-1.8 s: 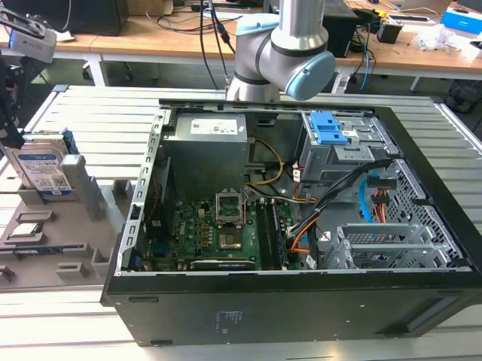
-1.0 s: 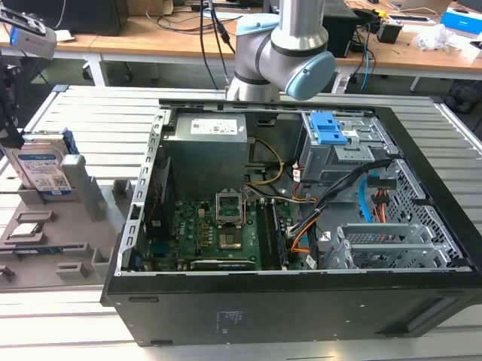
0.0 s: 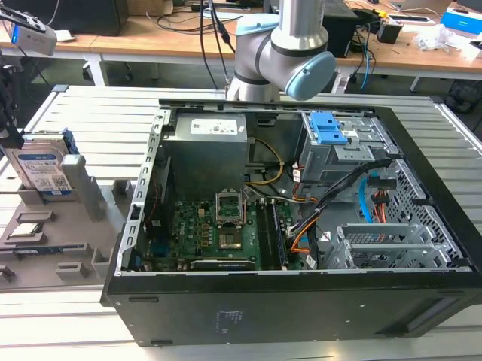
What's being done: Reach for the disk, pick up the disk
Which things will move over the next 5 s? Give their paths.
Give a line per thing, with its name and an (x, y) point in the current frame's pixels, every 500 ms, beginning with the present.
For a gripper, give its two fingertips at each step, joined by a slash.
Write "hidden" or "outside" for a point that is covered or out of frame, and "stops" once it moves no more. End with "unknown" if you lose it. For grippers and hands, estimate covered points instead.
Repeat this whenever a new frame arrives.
gripper: (12, 137)/(11, 137) (12, 136)/(11, 138) (17, 128)/(4, 145) (18, 124)/(2, 147) (27, 113)/(12, 133) (29, 107)/(15, 127) (25, 106)/(11, 125) (27, 104)/(13, 123) (28, 106)/(15, 125) (31, 111)/(18, 130) (29, 114)/(15, 133)

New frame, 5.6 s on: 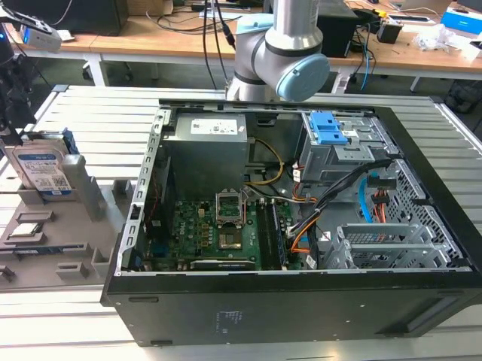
gripper: (26, 116)/(12, 135) (27, 119)/(13, 138) (27, 121)/(14, 140) (28, 124)/(15, 143) (28, 127)/(15, 146) (27, 130)/(14, 150) (27, 134)/(15, 153) (28, 135)/(15, 155) (28, 136)/(16, 155) (26, 141)/(19, 152) (26, 141)/(19, 152)

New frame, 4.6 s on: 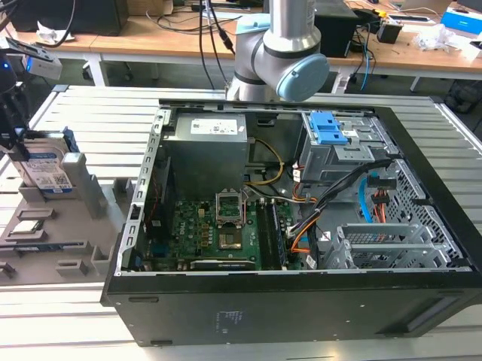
hard disk in blue caddy: (46, 164) (46, 164) (46, 164) (46, 164) (45, 162) (44, 157) (42, 153) (40, 149) (38, 144) (36, 139) (35, 134)
gripper: (26, 141)/(19, 152) (26, 141)/(19, 152) (26, 141)/(20, 152) (26, 141)/(20, 152) (25, 139)/(18, 150) (22, 134)/(15, 145) (19, 129)/(12, 139) (16, 124)/(9, 134) (14, 118)/(6, 129) (11, 114)/(3, 124) (8, 107)/(0, 118)

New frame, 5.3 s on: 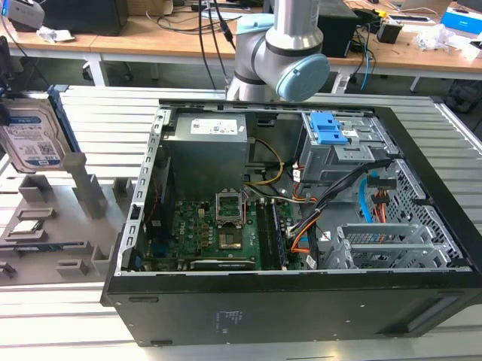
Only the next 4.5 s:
hard disk in blue caddy: (34, 131) (32, 126) (30, 121) (29, 116) (27, 111) (25, 107) (24, 102) (21, 96) (18, 89) (16, 82)
gripper: (7, 104)/outside (4, 99)/outside (1, 92)/outside outside outside outside outside outside outside outside

